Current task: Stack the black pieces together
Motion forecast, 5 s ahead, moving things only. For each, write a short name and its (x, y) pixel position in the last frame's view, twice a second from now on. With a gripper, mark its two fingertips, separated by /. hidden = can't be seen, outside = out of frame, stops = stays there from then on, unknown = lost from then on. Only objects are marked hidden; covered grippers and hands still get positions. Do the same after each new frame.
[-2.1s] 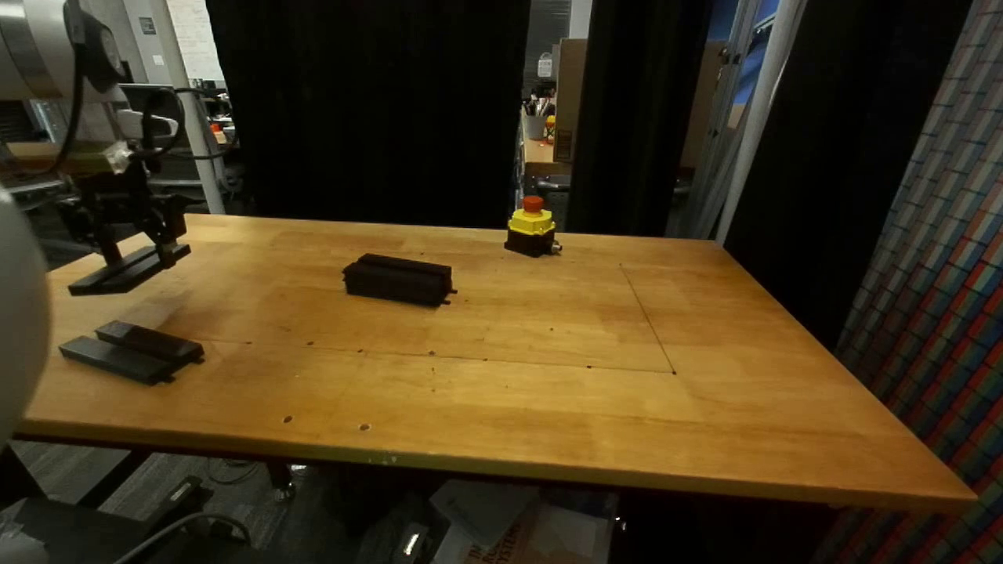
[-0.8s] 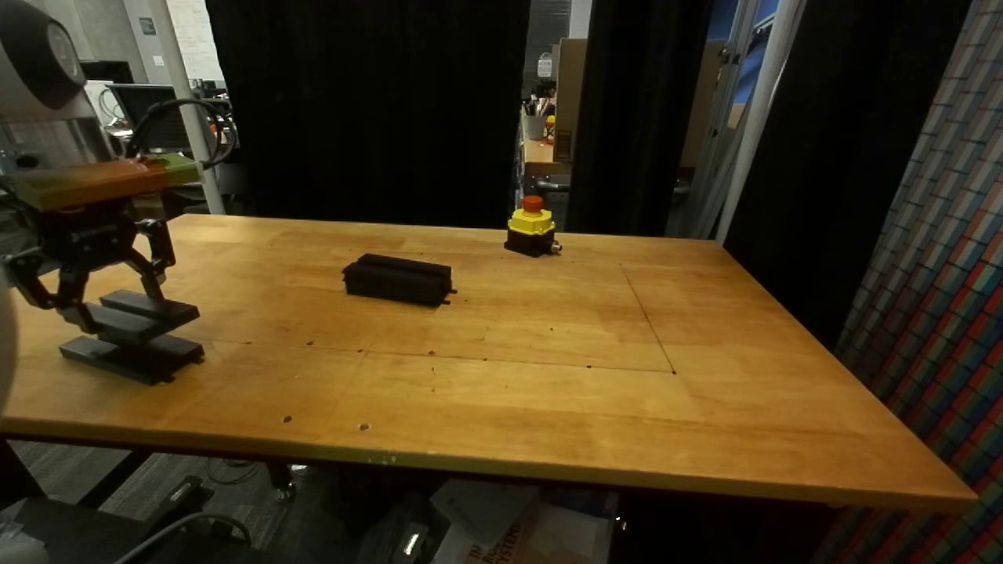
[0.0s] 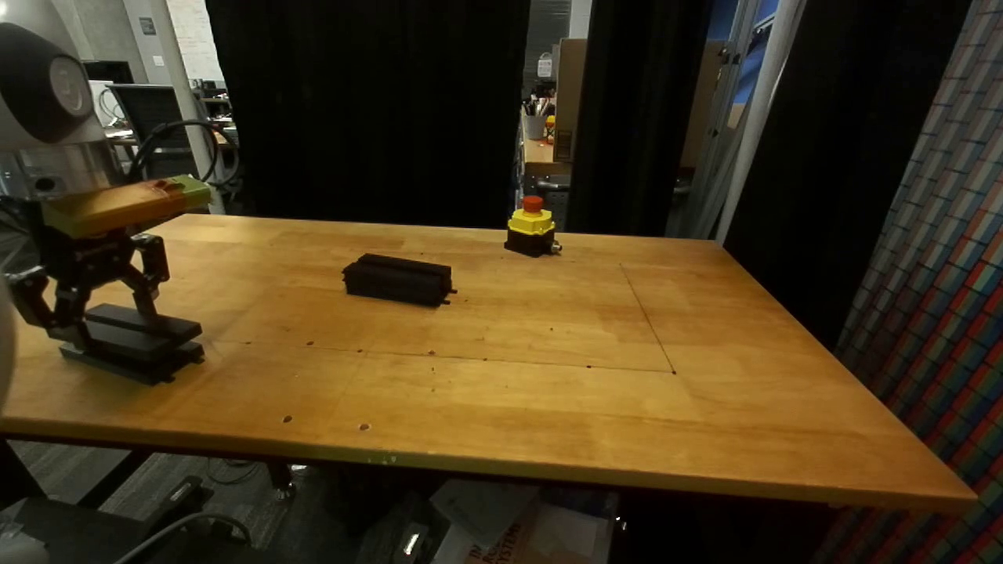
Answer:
flat black bar: (119, 337) (122, 337) (122, 343) (122, 344) (122, 345) (122, 346) (122, 346) (122, 346) (124, 345) (128, 343) (141, 330)
flat black bar: (144, 323) (146, 322) (147, 327) (147, 327) (148, 326) (149, 327) (149, 327) (149, 327) (149, 327) (150, 327) (163, 315)
flat black bar with peg: (116, 360) (116, 360) (116, 360) (116, 360) (116, 360) (116, 360) (116, 360) (116, 360) (118, 360) (124, 358) (138, 343)
flat black bar with peg: (149, 342) (149, 342) (149, 342) (149, 342) (149, 342) (149, 342) (149, 342) (149, 342) (149, 342) (151, 341) (165, 329)
gripper: (148, 319)/(92, 346) (150, 319)/(96, 348) (150, 325)/(96, 353) (151, 324)/(96, 352) (153, 324)/(97, 352) (154, 325)/(98, 354) (161, 324)/(84, 362) (162, 331)/(84, 369) (165, 335)/(87, 372) (162, 336)/(106, 363) (171, 332)/(117, 358)

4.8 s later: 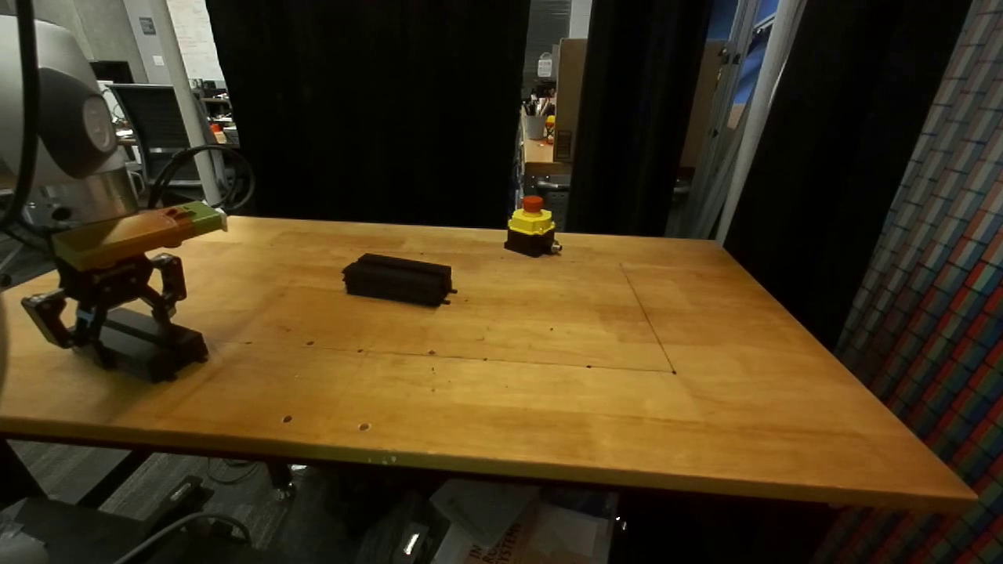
flat black bar: (130, 342) (157, 312) (223, 263) (293, 213) (354, 213) (380, 237) (384, 244) (384, 244) (381, 244) (387, 249) (390, 255)
flat black bar: (152, 326) (180, 298) (240, 254) (303, 208) (364, 208) (391, 231) (395, 237) (395, 237) (392, 237) (397, 242) (400, 248)
flat black bar with peg: (127, 356) (155, 325) (223, 275) (293, 224) (354, 224) (381, 246) (386, 254) (386, 255) (383, 254) (387, 259) (390, 266)
flat black bar with peg: (154, 340) (182, 312) (242, 266) (305, 219) (365, 219) (392, 240) (396, 246) (396, 247) (394, 248) (398, 253) (401, 258)
gripper: (164, 335)/(109, 363) (191, 308)/(138, 332) (248, 244)/(201, 263) (319, 211)/(285, 228) (376, 215)/(350, 232) (398, 237)/(376, 254) (401, 246)/(380, 262) (400, 245)/(379, 261) (395, 244)/(373, 261) (401, 249)/(378, 265) (404, 256)/(381, 272)

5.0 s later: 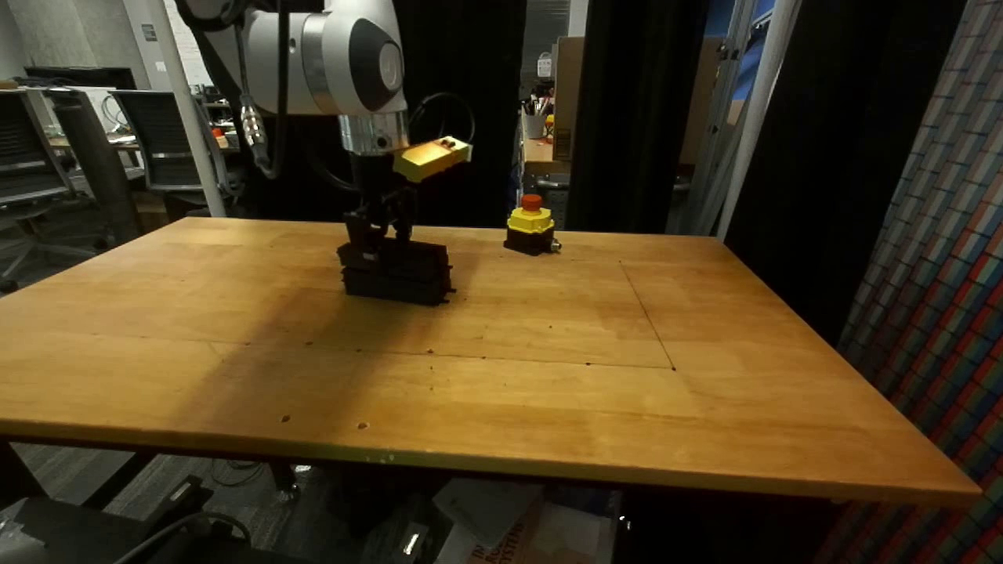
gripper: (404, 256)/(381, 272) (405, 258)/(382, 275) (404, 259)/(382, 276) (401, 259)/(380, 276) (403, 256)/(377, 277) (404, 252)/(375, 275) (393, 232)/(363, 255) (366, 205)/(316, 221) (317, 136)/(232, 133) (261, 59)/(146, 46) (200, 44)/(92, 34)

